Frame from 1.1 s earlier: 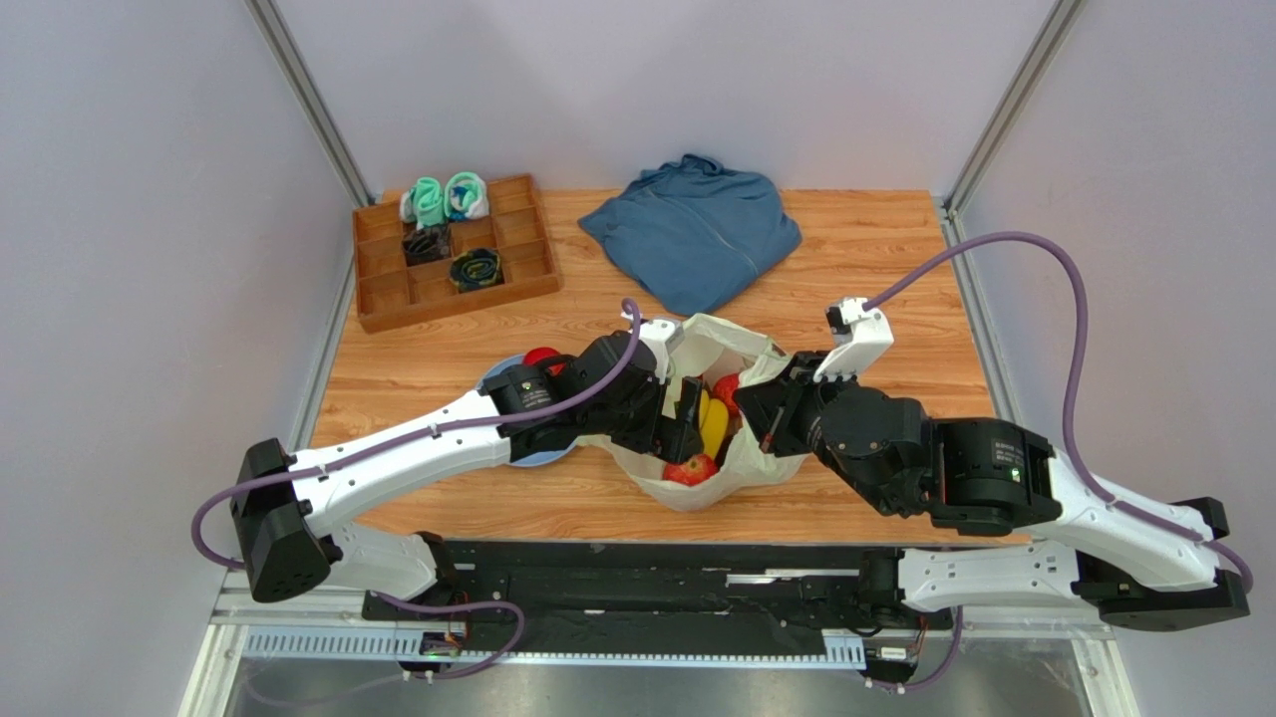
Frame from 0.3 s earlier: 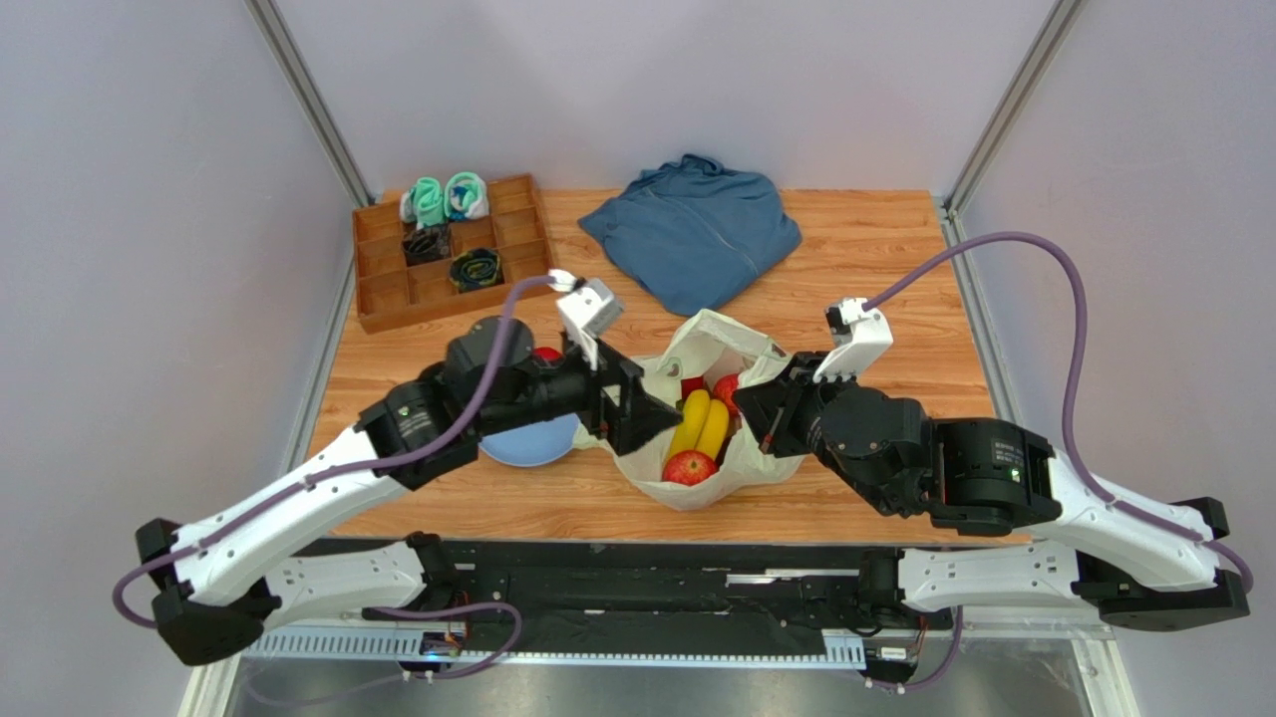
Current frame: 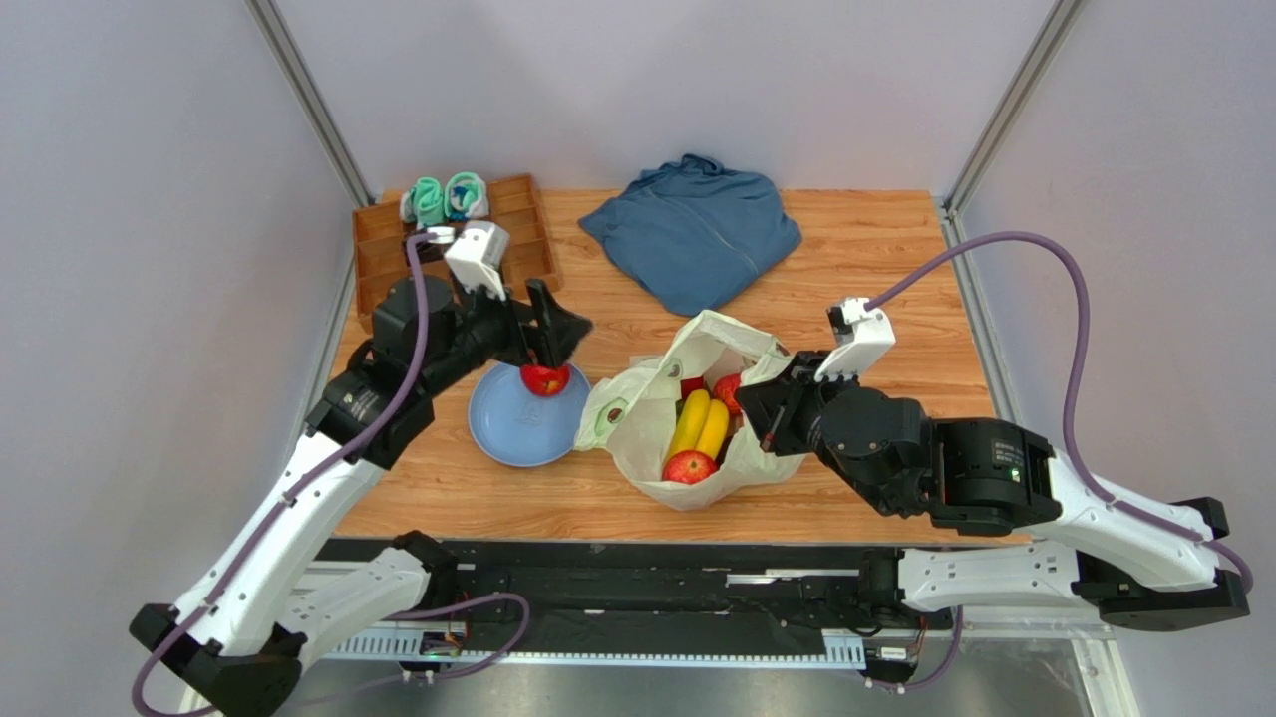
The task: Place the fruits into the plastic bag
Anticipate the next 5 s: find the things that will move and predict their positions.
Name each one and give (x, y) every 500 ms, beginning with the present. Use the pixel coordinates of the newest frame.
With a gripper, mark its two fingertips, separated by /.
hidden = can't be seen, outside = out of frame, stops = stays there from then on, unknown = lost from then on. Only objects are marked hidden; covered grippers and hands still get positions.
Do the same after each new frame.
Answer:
red round fruit: (544, 370) (544, 370) (544, 370) (544, 370) (532, 340) (578, 342) (642, 369) (685, 403) (692, 412) hidden hidden
robot's left gripper: (539, 311)/(590, 322) (493, 376)/(542, 361) (509, 378)/(555, 362) (526, 380)/(559, 367) (517, 364)/(551, 353) (536, 324)/(571, 335) (647, 372)/(680, 399) (662, 406)/(700, 430) (664, 415)/(713, 446) (648, 397)/(681, 448) (573, 454)/(611, 497)

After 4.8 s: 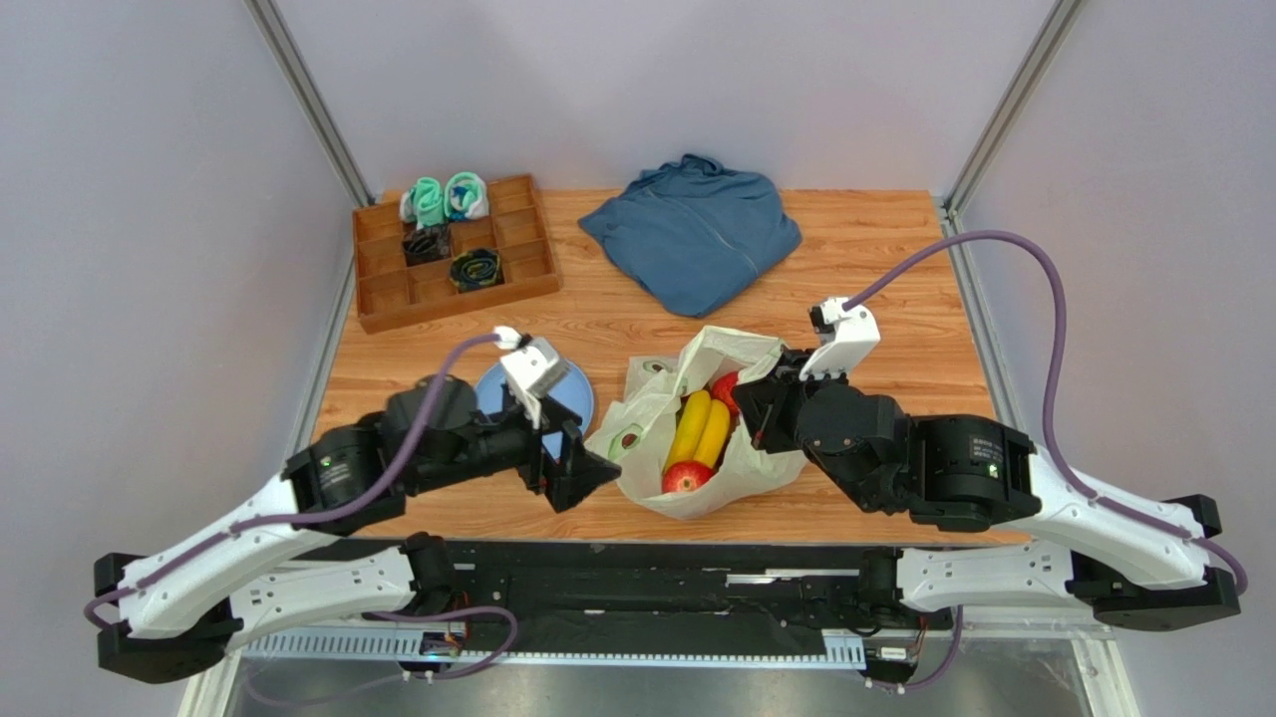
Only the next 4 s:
red round fruit: hidden hidden hidden (614, 380) hidden (693, 365) stops
pale green plastic bag: (698, 424) (699, 427) (698, 418) (683, 382) (692, 419) (714, 371) stops
yellow bananas: (702, 428) (702, 429) (702, 430) hidden hidden hidden (705, 401) stops
red-yellow apple: (688, 482) (688, 484) (688, 484) hidden hidden hidden (753, 399) stops
red fruit: (734, 394) (734, 394) (723, 394) (676, 392) hidden hidden (775, 390) stops
robot's left gripper: (584, 421)/(622, 468) (577, 455)/(618, 495) (616, 433)/(616, 433) (601, 276)/(601, 276) (615, 286)/(615, 286) (616, 283)/(616, 283) (580, 281)/(620, 291) (478, 278)/(529, 279) (405, 359)/(467, 367)
robot's right gripper: (736, 389)/(736, 389) (732, 391)/(732, 391) (740, 374)/(740, 374) (831, 290)/(831, 290) (811, 307)/(811, 307) (833, 306)/(833, 306) (797, 307)/(845, 305) (852, 281)/(929, 295) (898, 342)/(966, 368)

